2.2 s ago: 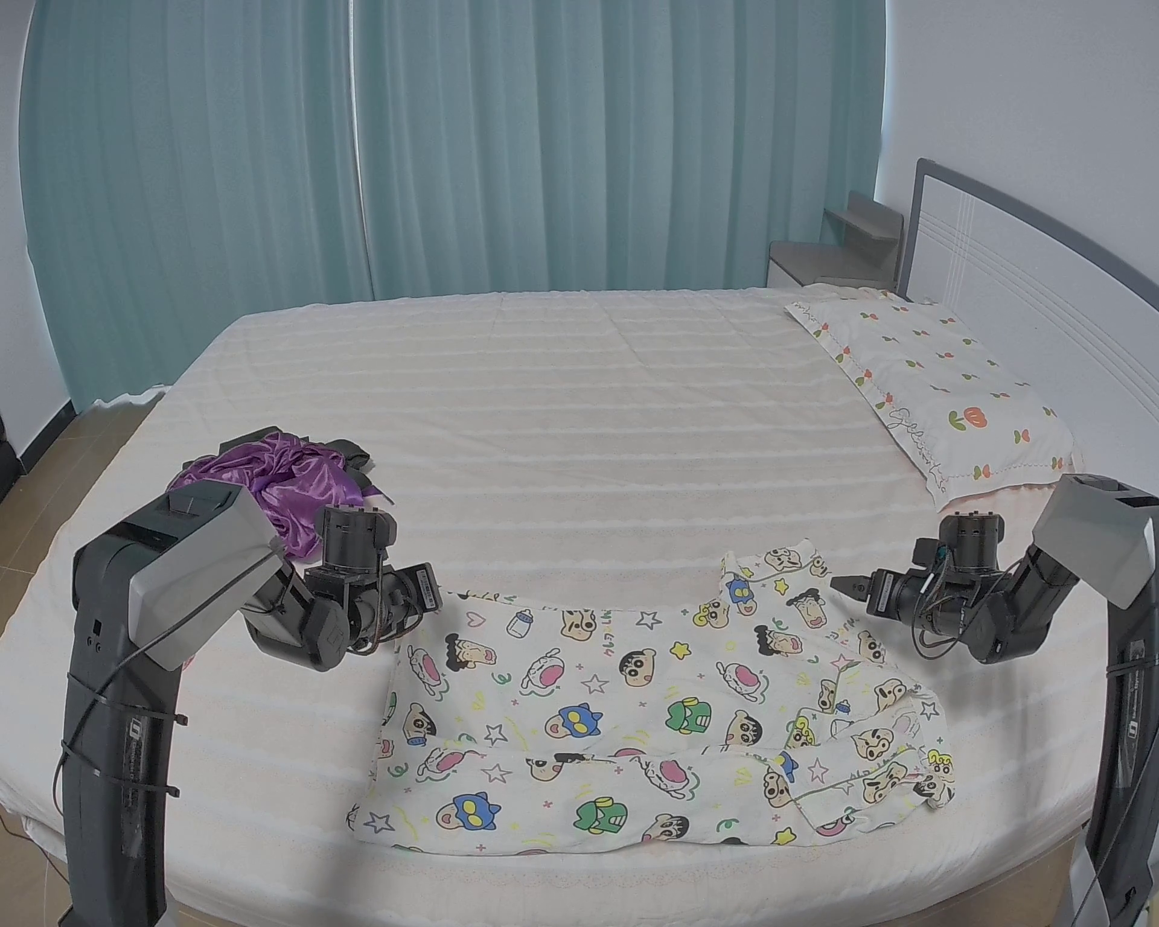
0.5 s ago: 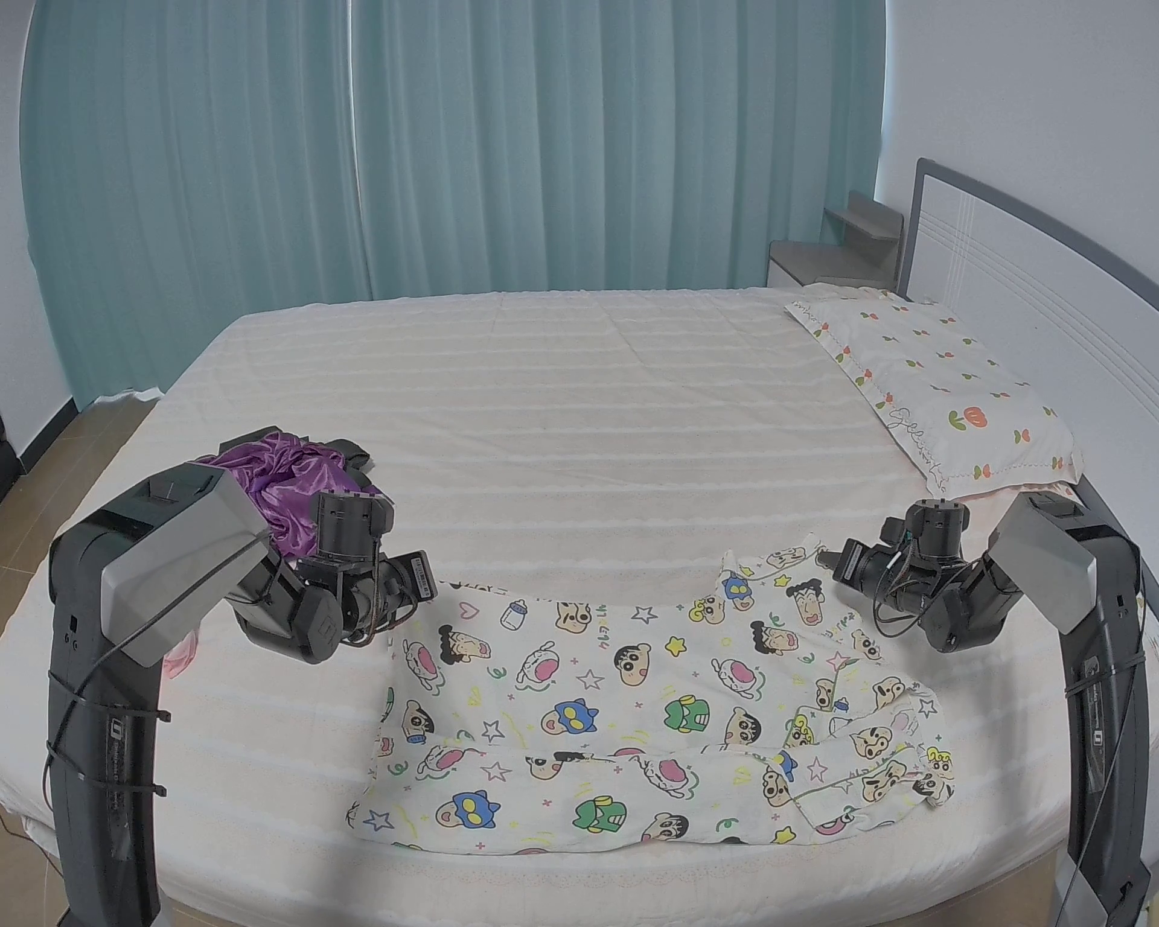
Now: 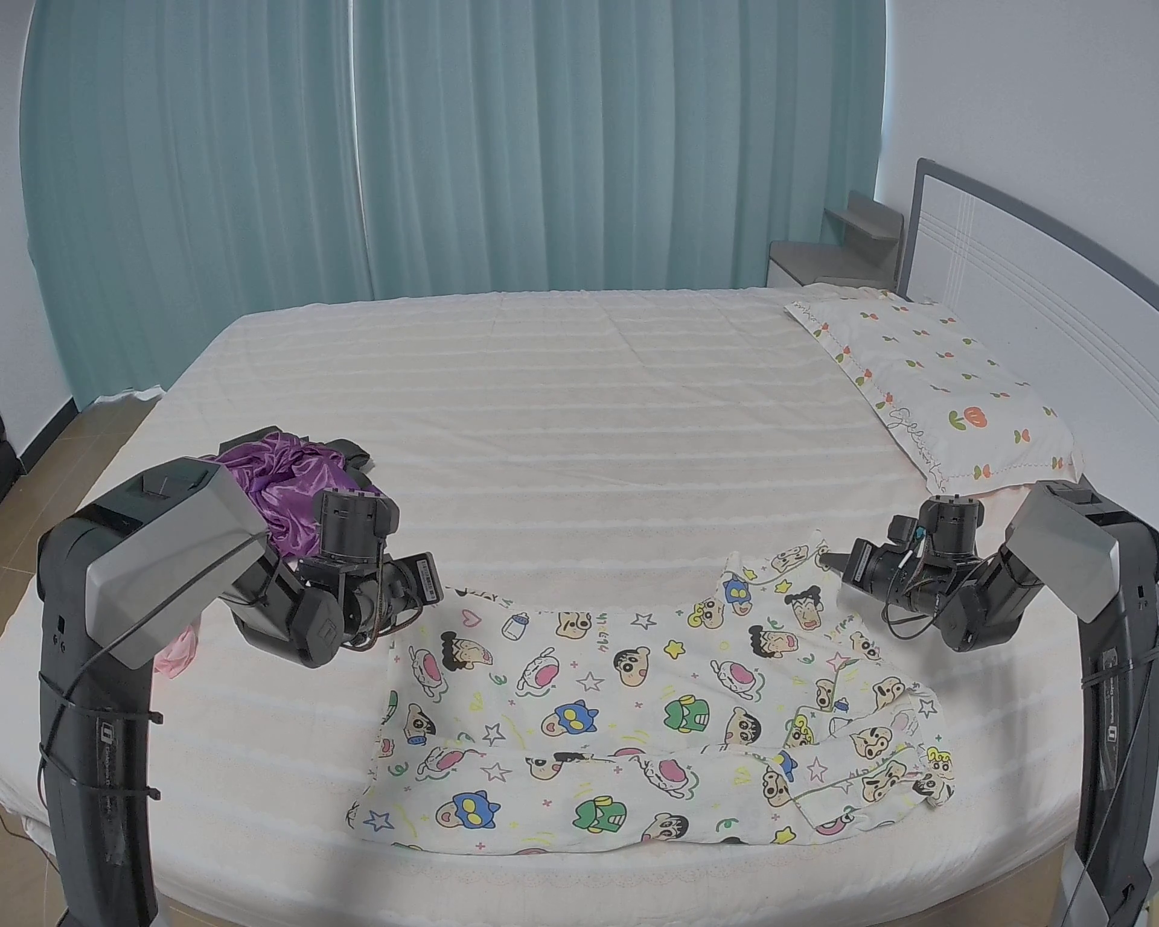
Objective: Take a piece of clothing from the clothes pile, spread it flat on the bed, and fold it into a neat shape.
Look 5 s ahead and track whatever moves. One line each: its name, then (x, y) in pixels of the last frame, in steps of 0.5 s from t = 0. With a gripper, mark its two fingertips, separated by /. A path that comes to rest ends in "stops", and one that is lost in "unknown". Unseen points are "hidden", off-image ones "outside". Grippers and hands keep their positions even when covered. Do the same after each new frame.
white cartoon-print garment: (652, 713) (652, 715) (650, 726) (652, 735) (652, 737) (652, 737) (657, 722) (657, 702) (656, 688) (659, 702) (655, 723)
robot's left gripper: (412, 577)/(415, 576) (398, 589)/(401, 588) (373, 618)/(377, 618) (378, 638)/(382, 638) (389, 642)/(393, 642) (391, 647)/(394, 647) (393, 632)/(397, 632) (408, 580)/(412, 579) (408, 547)/(411, 546) (411, 570)/(415, 569) (394, 608)/(397, 607)
robot's right gripper: (822, 559)/(824, 560) (830, 571)/(832, 572) (864, 589)/(865, 590) (847, 592)/(868, 601) (797, 599)/(840, 615) (806, 606)/(812, 609) (822, 559)/(824, 560) (835, 525)/(837, 526) (849, 506)/(851, 507) (859, 541)/(861, 542) (867, 586)/(870, 586)

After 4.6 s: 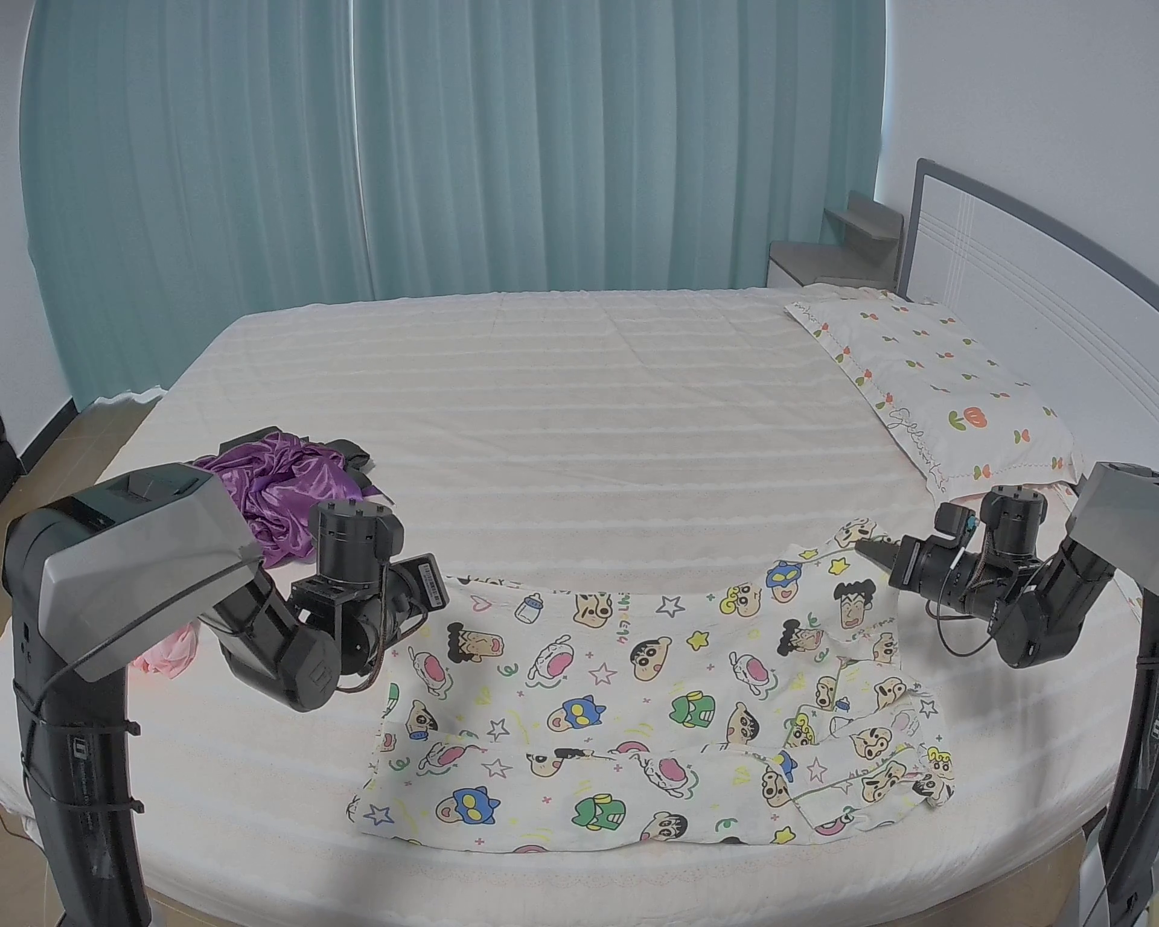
white cartoon-print garment: (659, 704) (654, 728) (650, 748) stops
robot's left gripper: (408, 577)/(411, 576) (393, 623)/(397, 622) (400, 670)/(403, 670) (405, 711)/(409, 711) (408, 711)/(415, 710) (354, 724)/(434, 715) (352, 751)/(418, 719) (349, 748)/(407, 708) (348, 758)/(403, 718) stops
robot's right gripper: (861, 550)/(863, 550) (869, 596)/(871, 596) (873, 652)/(875, 652) (876, 701)/(878, 700) (877, 709)/(880, 708) (854, 698)/(900, 677) (862, 691)/(910, 676) (898, 698)/(900, 697) (894, 672)/(896, 671) (864, 651)/(867, 650) (848, 651)/(895, 635)

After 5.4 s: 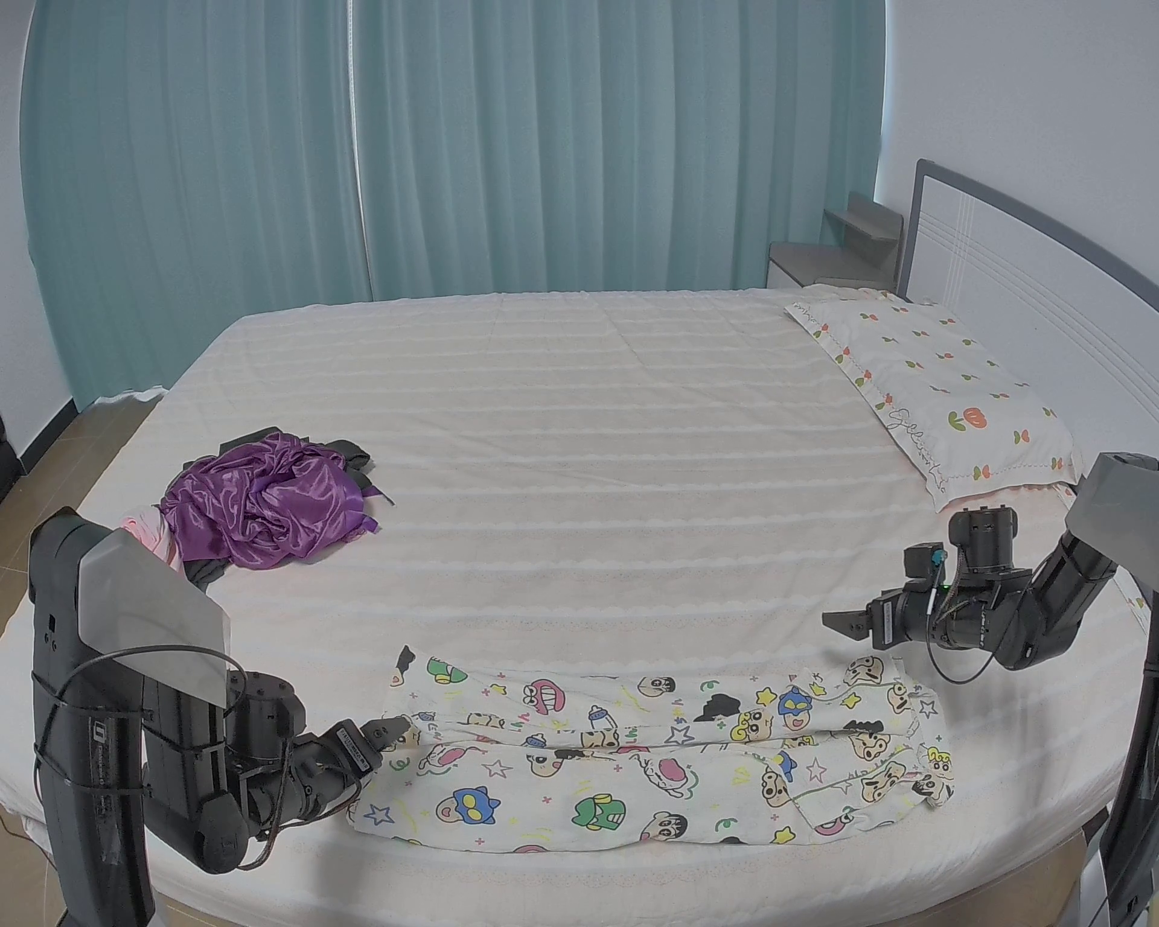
robot's right gripper: (817, 616)/(875, 595) (763, 691)/(826, 659) (762, 697)/(825, 667) (794, 680)/(797, 679) (781, 685)/(784, 683) (767, 690)/(772, 688) (774, 690)/(844, 669) (831, 667)/(891, 660) (848, 686)/(873, 683) (872, 670)/(875, 670) (867, 661)/(902, 659)

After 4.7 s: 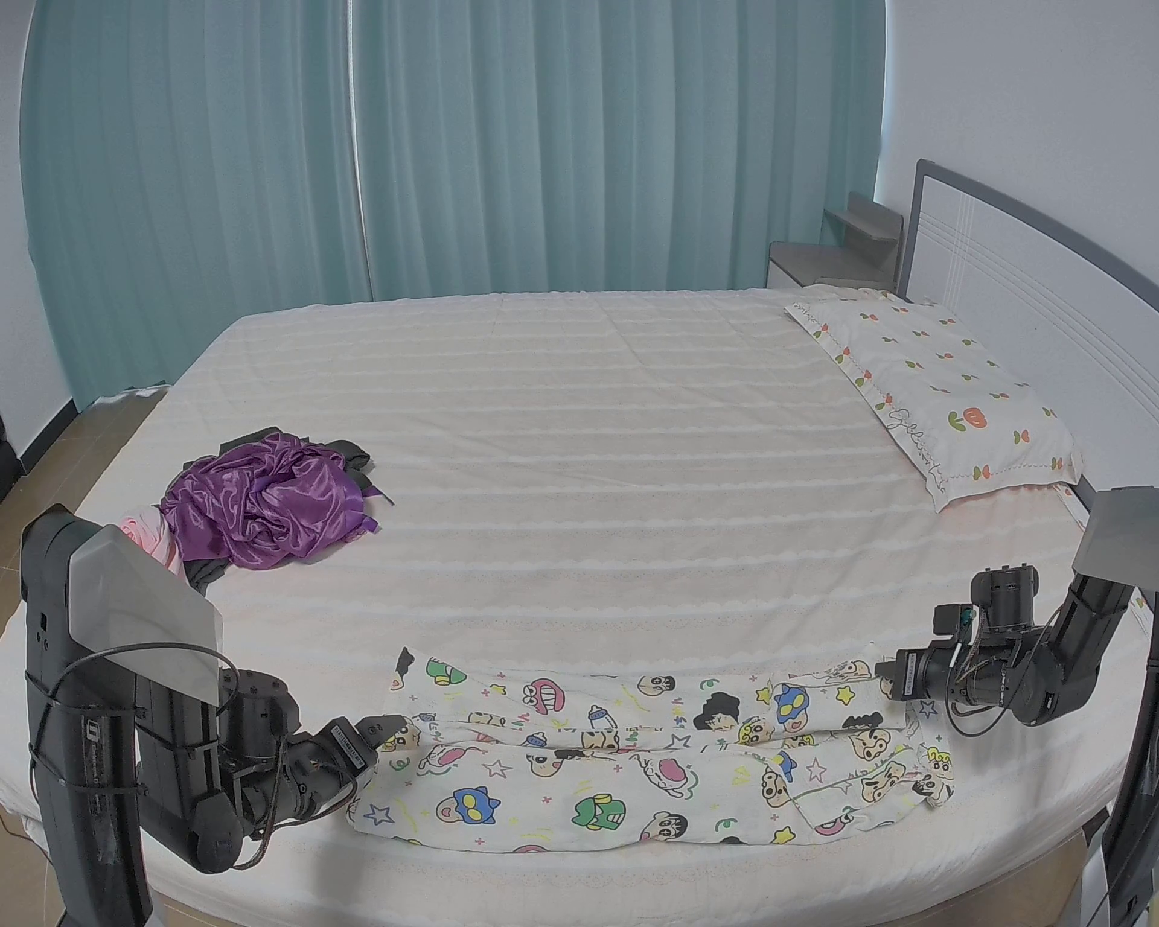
white cartoon-print garment: (648, 753) (648, 753) (648, 753) (648, 753) (648, 753) (647, 753) (632, 753) (578, 753) (473, 747) (438, 737) (489, 731)
robot's left gripper: (348, 766)/(401, 723) (347, 758)/(400, 714) (359, 724)/(422, 693) (370, 718)/(439, 708) (387, 726)/(458, 723) (408, 736)/(432, 737) (388, 724)/(392, 724) (313, 698)/(318, 698) (187, 669)/(190, 668) (196, 623)/(201, 623) (407, 605)/(413, 605)
robot's right gripper: (879, 666)/(882, 666) (859, 652)/(916, 650) (852, 617)/(914, 632) (854, 613)/(917, 631) (846, 625)/(909, 642) (850, 618)/(912, 636) (888, 599)/(945, 623) (909, 596)/(961, 623) (921, 592)/(972, 620) stops

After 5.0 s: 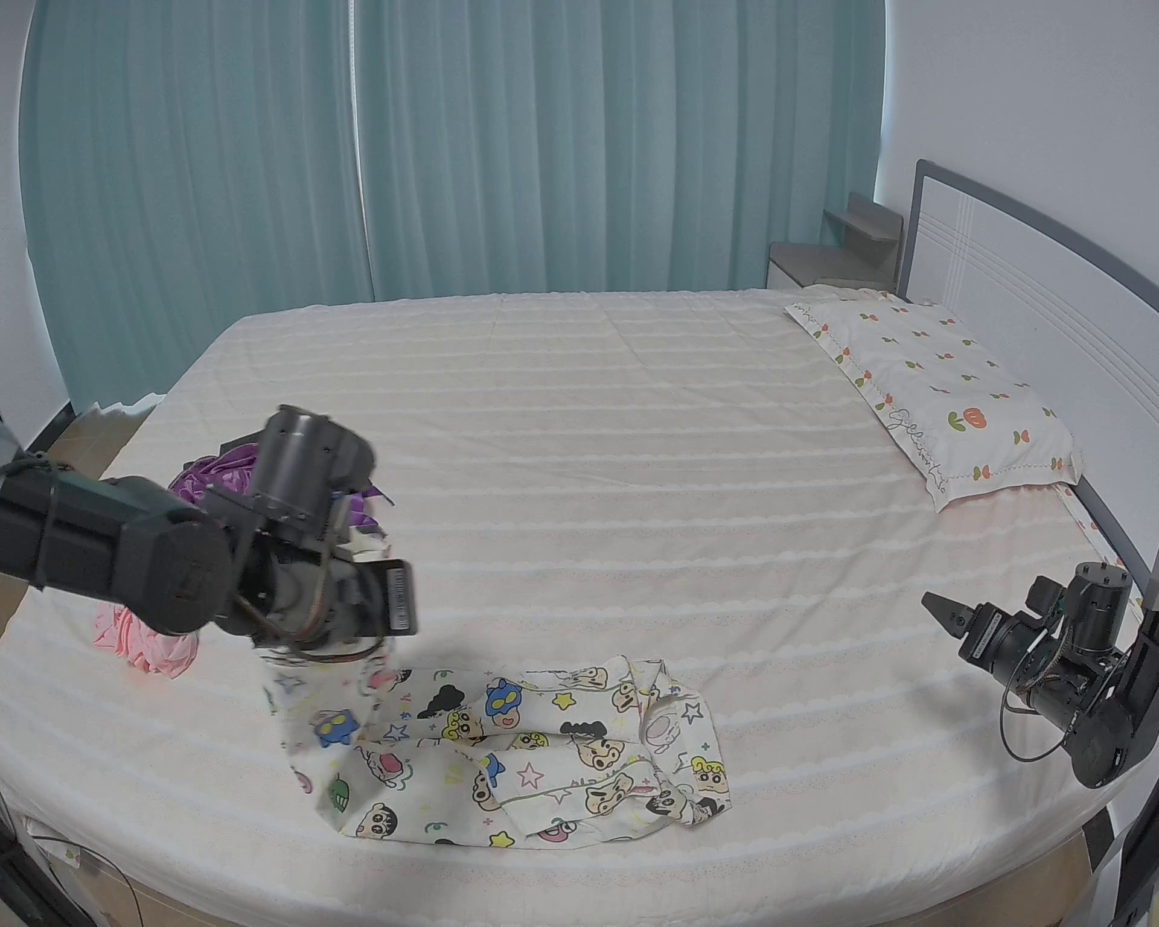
white cartoon-print garment: (489, 731) (543, 742) (556, 742) (564, 741) (569, 740) (570, 725) (572, 715) (599, 714) (640, 720) (647, 726) (652, 727)
robot's left gripper: (407, 605)/(413, 605) (555, 622)/(562, 622) (602, 613)/(608, 612) (565, 617)/(667, 600) (515, 629)/(623, 606) (402, 715)/(484, 671) (361, 719)/(416, 655) (334, 707)/(380, 637) (345, 720)/(388, 655) (349, 737)/(394, 673) (352, 744)/(399, 681)
robot's right gripper: (927, 597)/(977, 624) (923, 603)/(973, 629) (918, 617)/(969, 642) (911, 619)/(963, 643) (886, 629)/(940, 648) (800, 661)/(861, 668) (743, 665)/(807, 667) (719, 661)/(784, 664) (724, 694)/(775, 690) (772, 718)/(775, 718) (800, 753)/(803, 752)

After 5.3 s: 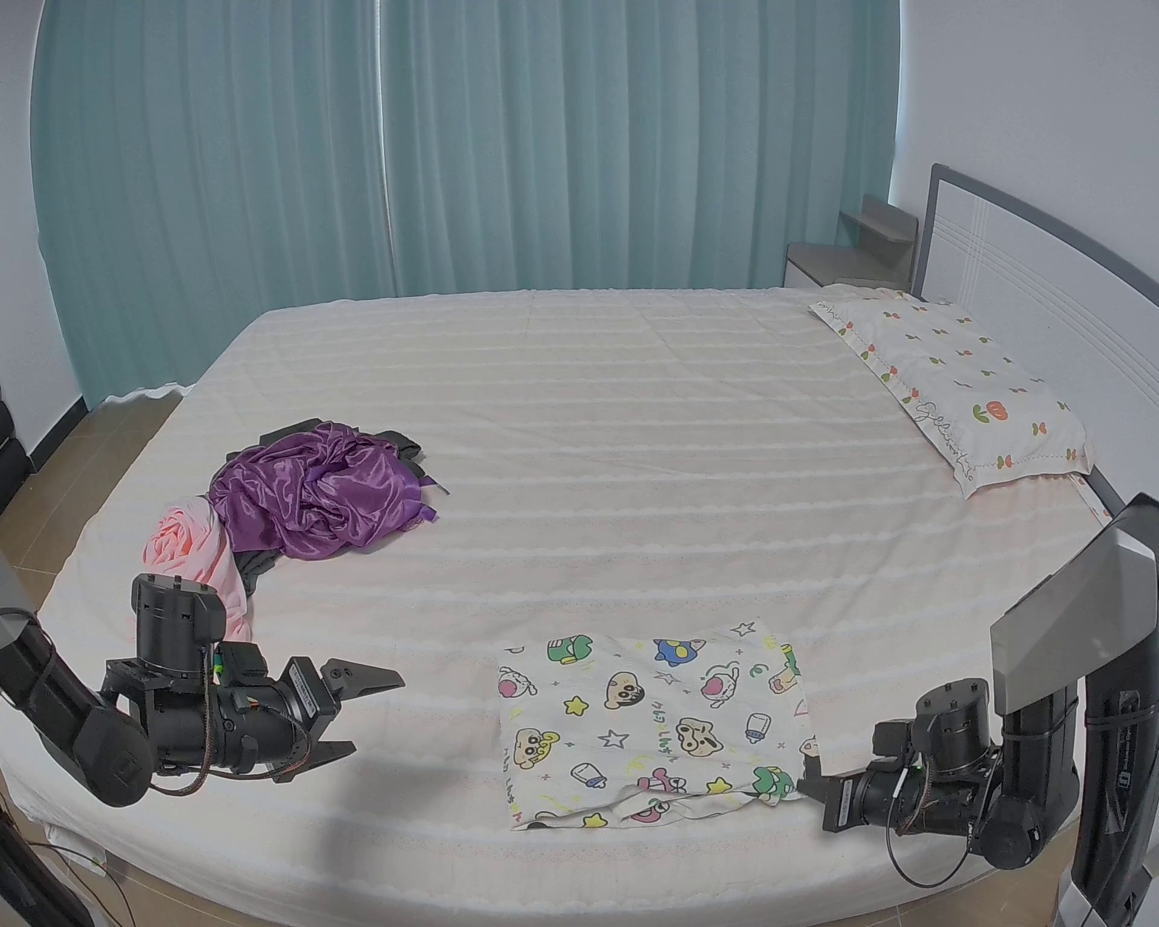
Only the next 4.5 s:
robot's left gripper: (353, 746)/(400, 684) (354, 751)/(402, 690) (360, 759)/(407, 698) (368, 762)/(417, 704) (369, 768)/(418, 710) (368, 771)/(417, 713) (369, 773)/(419, 716) (374, 780)/(424, 724) stops
robot's right gripper: (798, 789)/(816, 785) (788, 754)/(853, 745) (750, 630)/(813, 638) (720, 625)/(779, 638) (757, 623)/(760, 624) (773, 610)/(777, 611) (767, 626)/(825, 646) (782, 734)/(846, 744) (780, 747)/(813, 752) (814, 760)/(817, 761)

